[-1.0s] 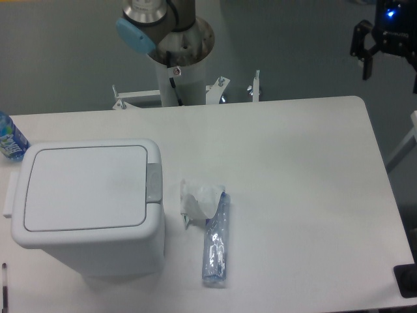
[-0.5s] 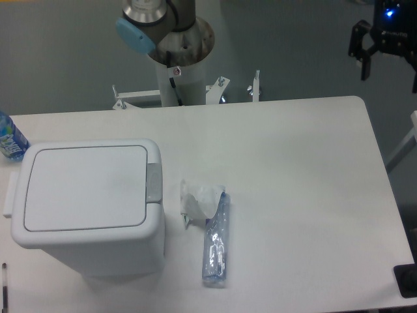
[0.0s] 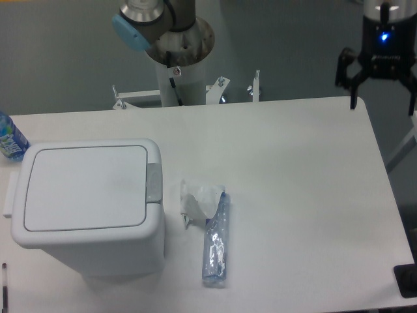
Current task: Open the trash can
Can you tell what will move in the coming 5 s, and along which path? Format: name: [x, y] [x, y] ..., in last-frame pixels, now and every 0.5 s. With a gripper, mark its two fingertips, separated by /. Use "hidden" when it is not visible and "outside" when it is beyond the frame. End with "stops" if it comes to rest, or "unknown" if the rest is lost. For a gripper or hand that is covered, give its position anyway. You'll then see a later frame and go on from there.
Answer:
white trash can lid: [86, 188] [86, 188] [86, 188] [86, 188] [86, 188] [86, 188] [86, 188] [86, 188] [86, 188] [86, 188] [71, 181]
gripper: [412, 116]/[356, 111] [379, 161]/[320, 164] [302, 187]/[249, 194] [248, 202]/[202, 203] [226, 196]/[180, 195] [210, 196]/[163, 194] [208, 199]/[161, 196] [204, 200]/[157, 197] [203, 202]/[156, 198] stops

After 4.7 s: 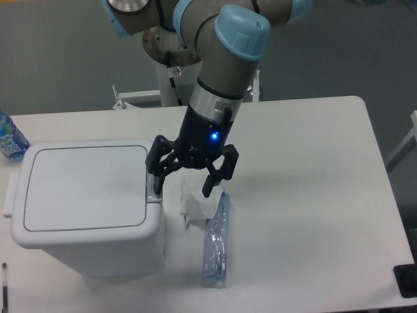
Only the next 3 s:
white trash can lid: [86, 188] [59, 175] [35, 166] [21, 168] stops
gripper: [202, 203]/[156, 200] [202, 203]/[156, 200] [202, 203]/[156, 200] [218, 204]/[166, 200] [311, 183]/[256, 185] [381, 157]/[322, 166] [397, 147]/[340, 152]

